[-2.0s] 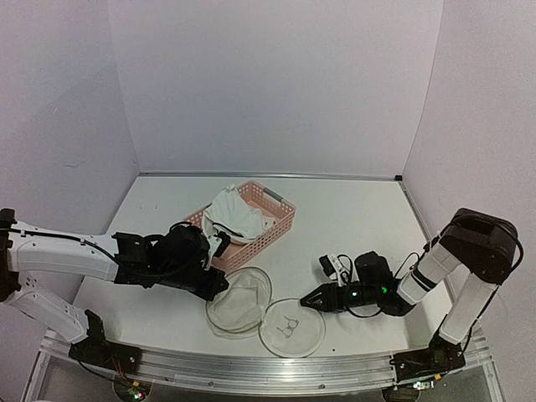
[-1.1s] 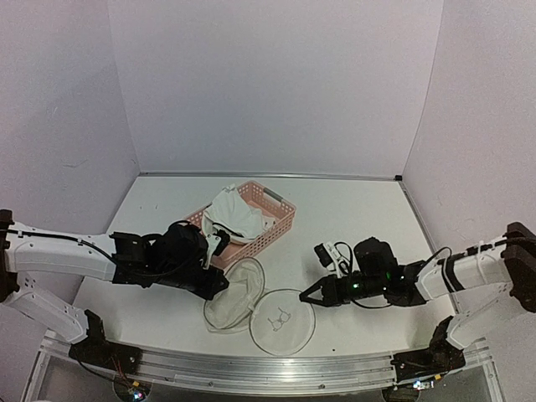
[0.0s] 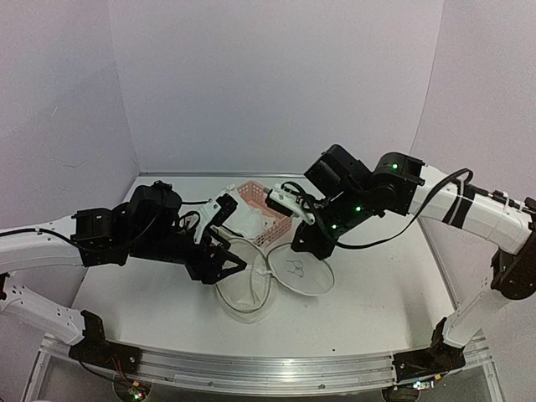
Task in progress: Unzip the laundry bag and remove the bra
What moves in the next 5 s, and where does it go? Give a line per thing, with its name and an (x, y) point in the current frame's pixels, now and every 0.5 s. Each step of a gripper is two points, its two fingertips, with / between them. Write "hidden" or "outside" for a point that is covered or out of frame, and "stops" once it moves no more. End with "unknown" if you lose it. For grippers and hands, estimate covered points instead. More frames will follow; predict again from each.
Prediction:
round white mesh laundry bag: (271, 276) (264, 295) (268, 300) (265, 304) (262, 305) (261, 306) (255, 301) (250, 291) (255, 281) (255, 283) (273, 266)
robot's left gripper: (230, 247)/(245, 266) (257, 254)/(263, 282) (272, 262)/(272, 284) (270, 263)/(270, 284) (278, 265)/(279, 281) (283, 271)/(283, 271) (272, 263)/(272, 264) (255, 249)/(255, 249) (245, 241)/(245, 242) (245, 236)/(246, 240) (225, 207)/(235, 221)
robot's right gripper: (294, 248)/(295, 247) (290, 259)/(291, 258) (297, 262)/(298, 261) (298, 266)/(298, 265) (295, 262)/(295, 261) (295, 263)/(295, 261) (311, 265)/(320, 238) (310, 252)/(323, 231) (292, 259)/(296, 246) (292, 251)/(292, 250) (312, 241)/(312, 240)

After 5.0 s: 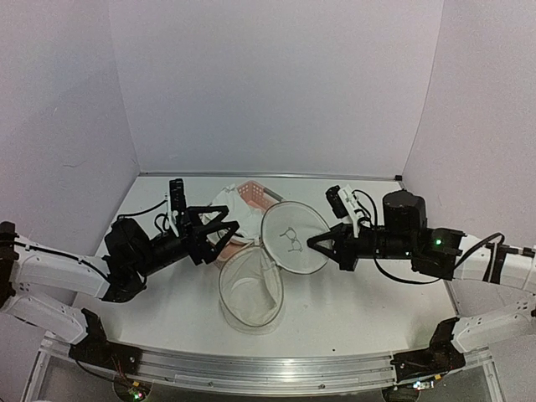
round white mesh laundry bag: (273, 265) (304, 249) (299, 263) (296, 267) (295, 270) (297, 270) (298, 270) (297, 270) (297, 273) stops
robot's left gripper: (226, 208)/(237, 223) (211, 211)/(225, 223) (197, 217)/(210, 227) (191, 222)/(203, 232) (187, 221)/(200, 231) (188, 223)/(202, 233) (188, 224)/(203, 234) (187, 219)/(205, 230) (190, 220)/(213, 230) (190, 224)/(214, 234) (187, 220)/(214, 229)
robot's right gripper: (309, 241)/(310, 241) (339, 222)/(339, 222) (324, 238)/(325, 237) (308, 253)/(310, 248) (297, 268)/(304, 255) (291, 276)/(302, 257) (310, 232)/(318, 227) (302, 241)/(302, 240) (285, 263)/(285, 262) (284, 288)/(285, 288) (280, 273)/(293, 269)

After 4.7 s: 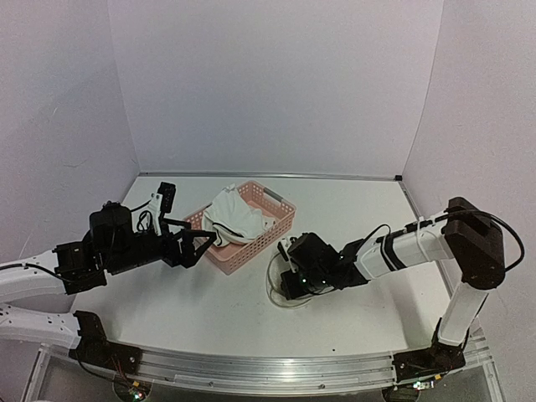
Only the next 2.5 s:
robot's left gripper: (190, 225)/(214, 235) (189, 209)/(218, 218) (172, 187)/(203, 189) (136, 188)/(165, 182) (110, 180)/(137, 181) (111, 189)/(138, 193)
robot's right gripper: (284, 286)/(284, 286) (284, 255)/(307, 249) (342, 210)/(372, 214) (381, 204)/(410, 213) (390, 203)/(416, 211) (398, 201)/(425, 207)

